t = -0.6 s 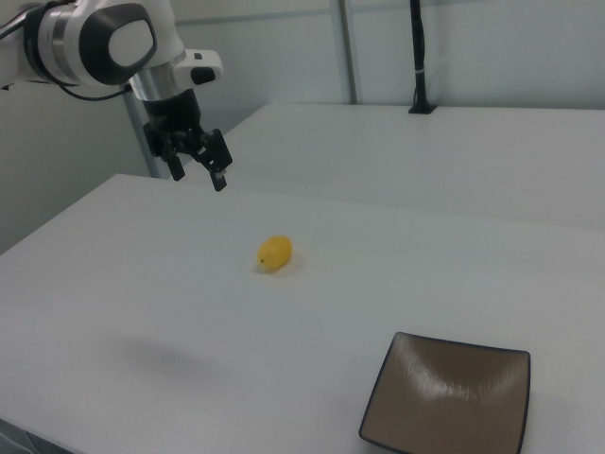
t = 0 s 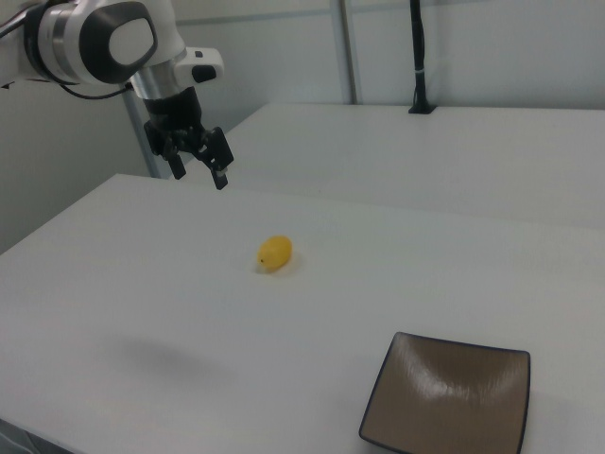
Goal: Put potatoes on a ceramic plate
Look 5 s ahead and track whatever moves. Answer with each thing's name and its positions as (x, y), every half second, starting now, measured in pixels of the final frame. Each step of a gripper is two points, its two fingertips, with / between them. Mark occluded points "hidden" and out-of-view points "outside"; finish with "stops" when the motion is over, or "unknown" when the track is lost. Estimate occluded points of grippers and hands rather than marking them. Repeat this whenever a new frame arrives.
yellow potato: (274, 253) (274, 253) (274, 253) (274, 253) (274, 253) (273, 254) (271, 255) (274, 243) (256, 209) (234, 170) (287, 199)
gripper: (222, 186)/(184, 177) (236, 188)/(199, 179) (261, 196)/(226, 186) (278, 216)/(244, 206) (283, 240)/(251, 230) (286, 255)/(254, 245) (286, 260)/(259, 253) (287, 254)/(265, 249) (281, 211)/(259, 206) (255, 176)/(231, 171) (256, 188)/(224, 185)

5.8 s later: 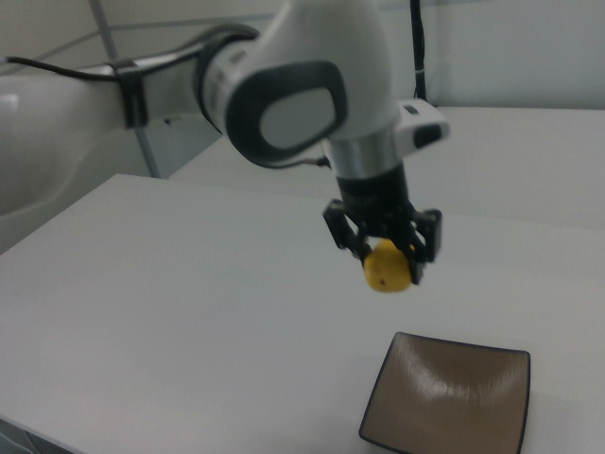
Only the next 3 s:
yellow potato: (389, 264) (409, 310) (428, 356) (448, 402) stops
gripper: (412, 275)/(370, 269) (460, 362)/(418, 351) (467, 400)/(426, 391) (473, 408)/(424, 397) (465, 376)/(407, 361) (348, 260)/(298, 241) (247, 189)/(205, 174)

